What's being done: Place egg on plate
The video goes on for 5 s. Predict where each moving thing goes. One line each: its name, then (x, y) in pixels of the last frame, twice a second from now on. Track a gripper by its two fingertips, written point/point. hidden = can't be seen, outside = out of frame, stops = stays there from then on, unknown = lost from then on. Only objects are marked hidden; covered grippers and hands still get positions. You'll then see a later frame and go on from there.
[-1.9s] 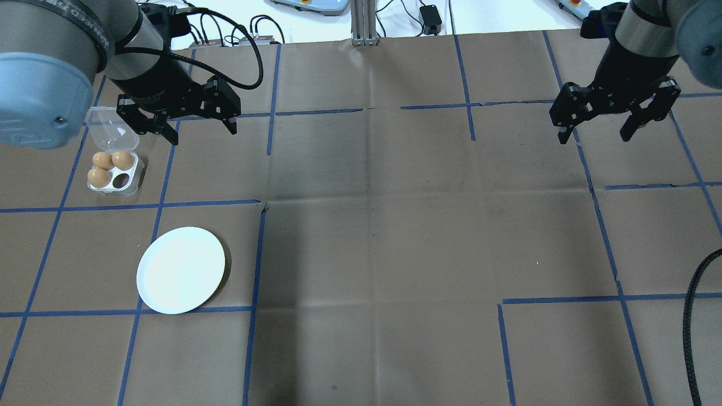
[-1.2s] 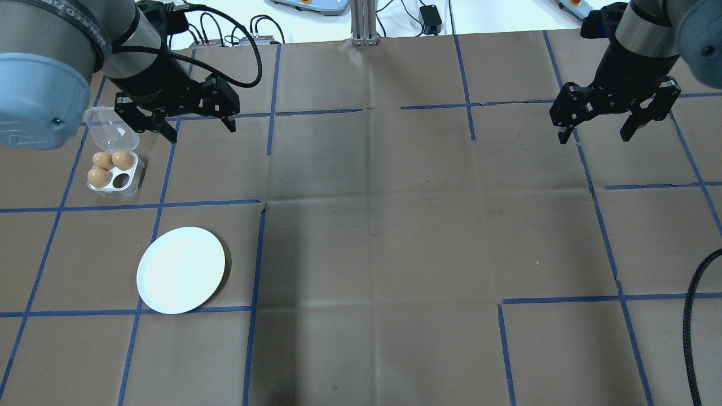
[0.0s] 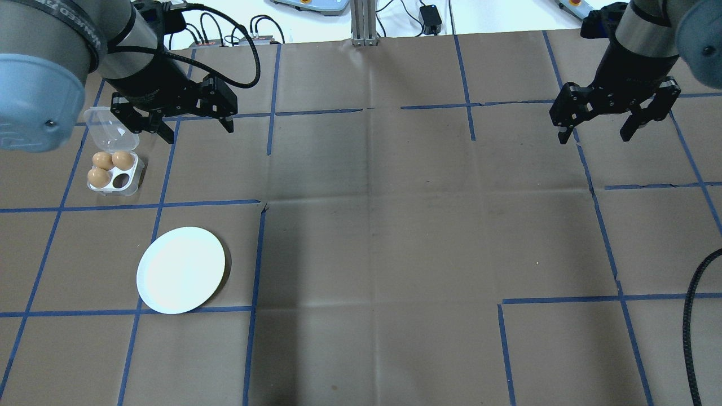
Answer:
robot's left gripper: (175, 139)/(229, 129) (147, 147)/(201, 138) (63, 177)/(120, 164) (41, 196)/(92, 181) (46, 191)/(92, 180) (65, 184)/(105, 177) (71, 180)/(109, 174) (77, 181)/(113, 176) (83, 182)/(109, 178) (87, 183)/(106, 180) (78, 175)/(98, 172)

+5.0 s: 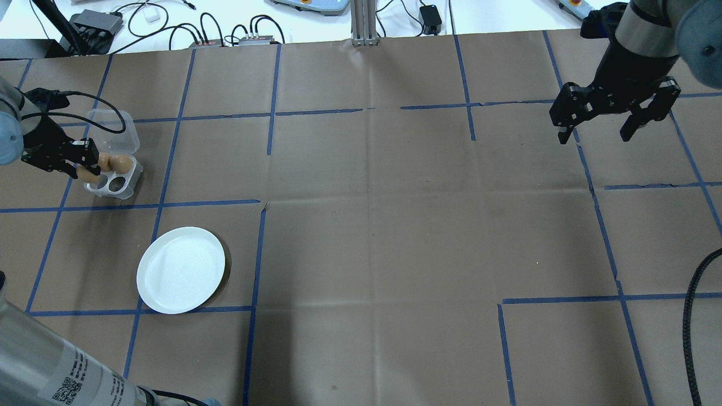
brown egg: (88, 173) (91, 185) (140, 218) (164, 246) (183, 242) stops
robot's left gripper: (79, 175)/(98, 172) (79, 186)/(100, 181) (137, 229)/(157, 221) (158, 256)/(176, 247) (153, 256)/(178, 245) (132, 233)/(169, 217) (107, 180)/(144, 167) (90, 157)/(125, 136) (97, 159)/(125, 130) (107, 168)/(129, 137) (106, 176)/(126, 145)

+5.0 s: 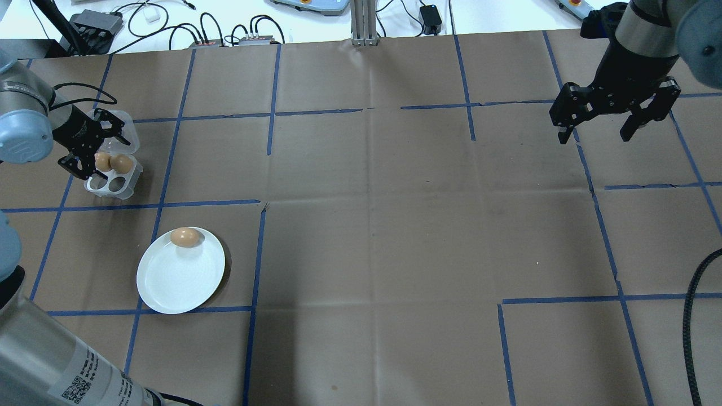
brown egg: (121, 164) (121, 164) (121, 164) (121, 164) (119, 162) (108, 152) (106, 162) (141, 210) (170, 247) (179, 262) (183, 257)
robot's left gripper: (105, 175)/(126, 145) (108, 178)/(127, 148) (110, 178)/(127, 149) (114, 181)/(130, 153) (119, 175)/(128, 159) (105, 159)/(114, 143) (100, 169)/(110, 151) (129, 220)/(142, 203) (164, 259)/(178, 241) (160, 270)/(184, 242) (141, 253)/(172, 219)

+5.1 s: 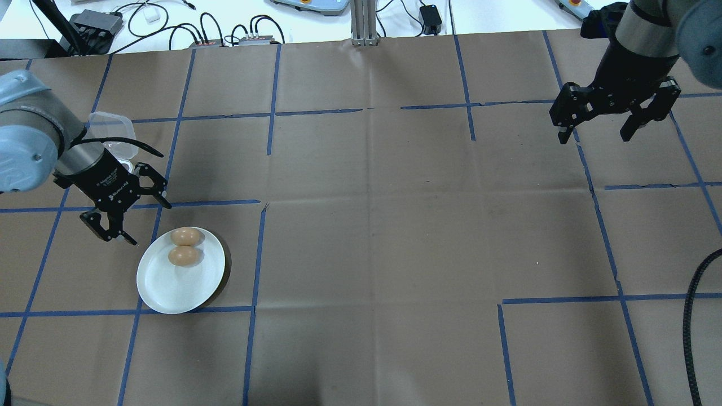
robot's left gripper: (132, 241)/(165, 209) (82, 200)/(125, 180) (77, 170)/(116, 166) (75, 156)/(108, 161) (75, 156)/(105, 165) (80, 157)/(105, 164) (82, 157)/(106, 165) (86, 159)/(110, 166) (92, 161)/(108, 165) (94, 161)/(108, 165) (85, 154)/(100, 158)

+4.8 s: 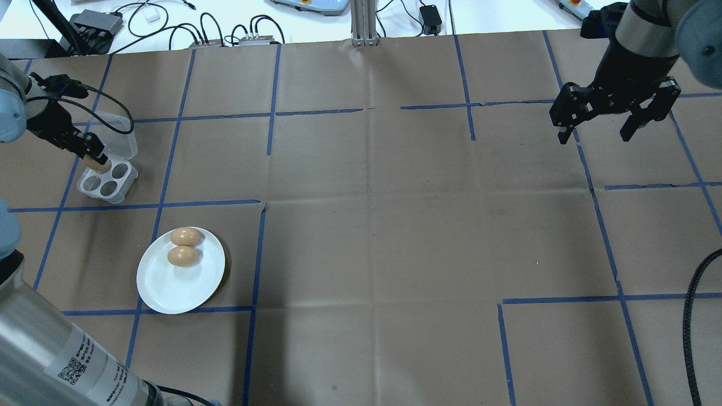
brown egg: (97, 161) (98, 180) (109, 205) (145, 250) (158, 259) (160, 259) (152, 283) (150, 287) stops
robot's left gripper: (89, 158)/(104, 161) (81, 158)/(96, 160) (99, 204)/(116, 201) (139, 258)/(156, 249) (149, 264)/(165, 255) (146, 259)/(163, 249) (130, 255)/(165, 238) (100, 197)/(139, 184) (117, 142)/(160, 128) (160, 111)/(207, 96) (187, 106)/(238, 98)

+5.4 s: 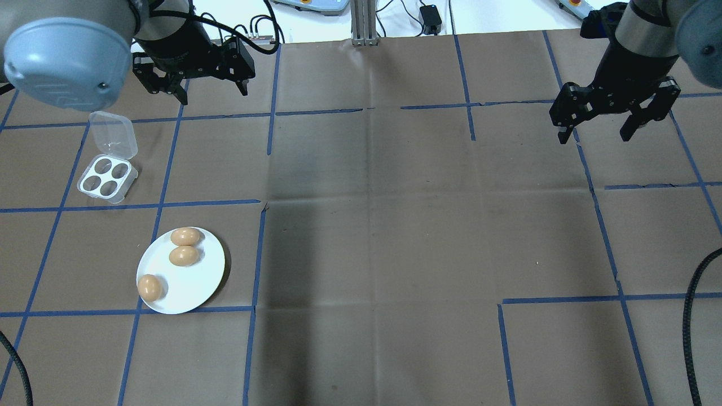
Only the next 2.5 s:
robot's left gripper: (188, 101)/(242, 93) (190, 120)/(245, 109) (182, 119)/(238, 110) stops

